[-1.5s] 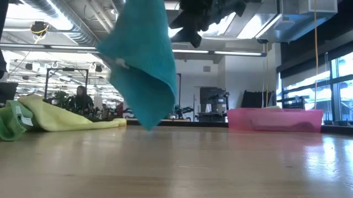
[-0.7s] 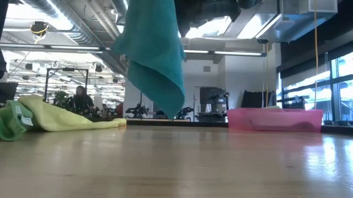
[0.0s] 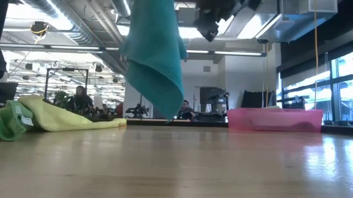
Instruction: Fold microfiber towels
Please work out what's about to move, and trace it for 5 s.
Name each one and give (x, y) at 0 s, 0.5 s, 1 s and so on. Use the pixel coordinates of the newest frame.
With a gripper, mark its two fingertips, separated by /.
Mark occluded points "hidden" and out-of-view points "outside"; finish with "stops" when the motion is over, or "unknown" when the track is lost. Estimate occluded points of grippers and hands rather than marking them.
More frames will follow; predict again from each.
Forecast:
teal microfiber towel: (154, 57) (154, 56) (153, 54) (156, 57) (171, 63) (210, 58) (216, 108) (223, 128) (225, 127) stops
robot's left gripper: outside outside outside outside outside outside (126, 58)/(126, 58) (126, 94)/(126, 94) (154, 88)/(154, 88) (163, 99)/(164, 96) (152, 114)/(152, 111)
robot's right gripper: (200, 9)/(193, 25) (175, 38)/(171, 46) (172, 25)/(167, 35) (171, 41)/(170, 44) (221, 54)/(221, 55) outside (234, 72)/(234, 73) (230, 107)/(230, 107) stops

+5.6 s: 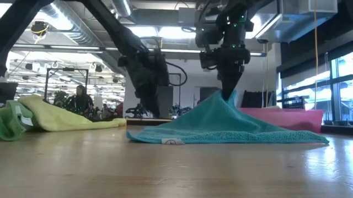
teal microfiber towel: (225, 124) (223, 122) (223, 122) (222, 120) (222, 120) (222, 120) (222, 120) (222, 120) (222, 120) (222, 120) (215, 119)
robot's left gripper: (160, 116)/(159, 113) (176, 105)/(175, 102) (181, 107)/(180, 104) (176, 117)/(176, 115) (191, 103)/(189, 100) (198, 101)/(197, 98) (203, 95)/(202, 91) (190, 113)/(189, 110) (165, 126)/(164, 124) (159, 130)/(158, 129) (146, 124)/(146, 124)
robot's right gripper: (225, 100)/(225, 100) (220, 93)/(220, 93) (219, 92)/(219, 92) (220, 89)/(220, 89) (219, 88)/(219, 88) (219, 87)/(219, 87) (217, 86)/(217, 86) (221, 87)/(221, 87) (220, 86)/(220, 86) (225, 89)/(225, 89) (227, 91)/(227, 91)

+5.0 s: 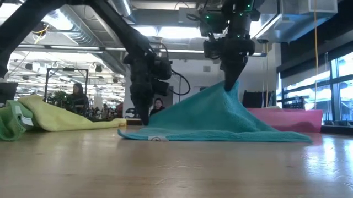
teal microfiber towel: (215, 119) (213, 117) (208, 114) (212, 115) (216, 123) (217, 133) (217, 133) (217, 133) (216, 133) (211, 133) (211, 133)
robot's left gripper: (146, 124)/(146, 124) (153, 104)/(153, 104) (144, 89)/(144, 89) (138, 90)/(138, 90) (141, 97)/(141, 96) (141, 101)/(140, 99) (150, 99)/(150, 97) (148, 98)/(148, 96) (147, 82)/(148, 78) (150, 54)/(151, 50) (156, 38)/(159, 33)
robot's right gripper: (227, 91)/(227, 91) (238, 92)/(238, 92) (268, 104)/(268, 105) (283, 99)/(282, 100) (278, 98)/(275, 102) (277, 106)/(271, 111) (261, 102)/(258, 108) (273, 119)/(270, 124) (277, 119)/(274, 127) (261, 120)/(257, 127) (252, 125)/(246, 130)

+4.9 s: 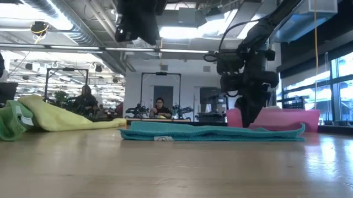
teal microfiber towel: (211, 133) (211, 133) (215, 134) (231, 134) (250, 133) (245, 130) (203, 120) (176, 119) (159, 115) (127, 115) (95, 113)
robot's left gripper: (154, 43)/(157, 38) (156, 34)/(159, 28) (157, 40)/(159, 36) (139, 37)/(140, 33) (174, 13)/(177, 6) (207, 12)/(213, 3) (195, 15)/(200, 7) (180, 4)/outside (177, 3)/outside outside outside
robot's right gripper: (250, 123)/(245, 128) (263, 130)/(257, 136) (278, 128)/(277, 131) (302, 108)/(302, 109) (281, 96)/(281, 97) (249, 92)/(249, 94) (205, 61)/(206, 62) (183, 78)/(184, 79) (160, 72)/(160, 73) (128, 70)/(128, 72) (103, 62)/(103, 64)

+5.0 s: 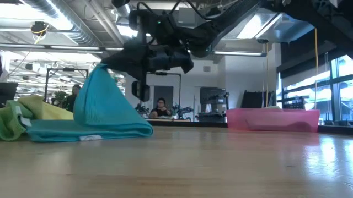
teal microfiber towel: (95, 113) (84, 112) (79, 110) (77, 112) (77, 120) (76, 129) (76, 129) (76, 129) (72, 129) (64, 130) (60, 130)
robot's left gripper: outside (163, 0)/outside (158, 3)/outside (159, 3)/outside (157, 2)/outside (156, 2)/outside (130, 3)/outside outside stops
robot's right gripper: (103, 62)/(103, 64) (76, 55)/(76, 59) (63, 52)/(63, 57) (83, 47)/(83, 51) (49, 73)/(50, 78) (51, 62)/(54, 87) (95, 58)/(95, 95) (115, 75)/(115, 102) (107, 115)/(117, 135) (90, 112)/(101, 134) (108, 134)/(120, 149)

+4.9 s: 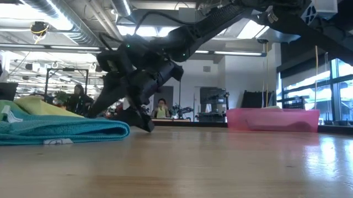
teal microfiber towel: (60, 130) (60, 130) (55, 128) (119, 114) (182, 101) (233, 90) (240, 96) (269, 109) (276, 110) (279, 115) (279, 119)
robot's right gripper: (98, 131)/(111, 146) (92, 133)/(107, 151) (75, 130)/(85, 144) (133, 130)/(133, 130) (204, 80)/(205, 80) (235, 75)/(236, 75) (240, 83)/(241, 83) (268, 108)/(269, 108) (271, 108)/(272, 108) (268, 103)/(277, 105) (255, 88)/(263, 92)

